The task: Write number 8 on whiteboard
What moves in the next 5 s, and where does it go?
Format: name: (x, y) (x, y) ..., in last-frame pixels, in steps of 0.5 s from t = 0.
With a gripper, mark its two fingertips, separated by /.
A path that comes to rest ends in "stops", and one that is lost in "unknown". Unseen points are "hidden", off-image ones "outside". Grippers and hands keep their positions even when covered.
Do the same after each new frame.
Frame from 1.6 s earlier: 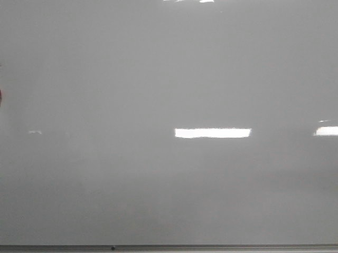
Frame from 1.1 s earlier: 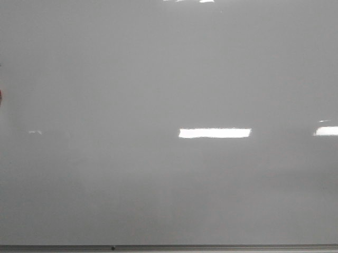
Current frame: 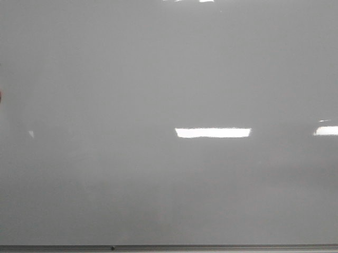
black whiteboard marker with taped red magnet: (0, 98) (0, 98) (0, 98) (0, 98) hidden hidden hidden (88, 79) (90, 80) (91, 80) (93, 78)
robot's left gripper: outside outside outside outside outside/(32, 112) (12, 111)/(19, 109) (12, 118)/(19, 118) (82, 104)/(78, 106) (91, 104)/(86, 107) stops
robot's right gripper: outside outside outside outside outside outside outside outside outside/(173, 17) (89, 37)/(114, 50) (91, 57)/(103, 63)

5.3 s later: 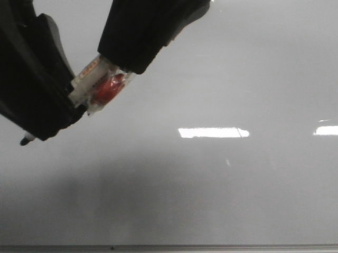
black whiteboard marker with taped red magnet: (97, 75) (205, 74) (173, 71) (152, 72) (147, 77) (142, 101) (160, 162) (139, 152) (177, 94) (164, 50) (141, 10)
robot's left gripper: (103, 95)/(88, 103) (90, 74)/(87, 74) outside outside outside outside outside outside outside outside outside
robot's right gripper: (98, 55)/(110, 60) (222, 56)/(228, 58) (184, 61)/(193, 63) (161, 60)/(170, 62) (162, 57)/(171, 59) (145, 101)/(154, 100) (185, 157)/(194, 155) (133, 154)/(144, 151) (188, 92)/(197, 92) (147, 66)/(157, 66) outside

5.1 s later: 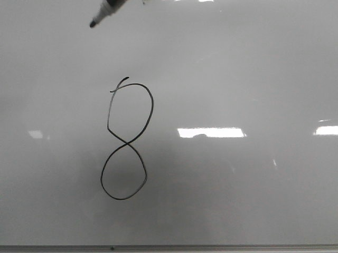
black whiteboard marker with taped red magnet: (135, 0) (77, 1) (57, 2) (37, 4) hidden hidden hidden hidden hidden hidden hidden
robot's left gripper: outside outside outside outside outside outside outside outside/(3, 113) outside/(10, 106) outside outside

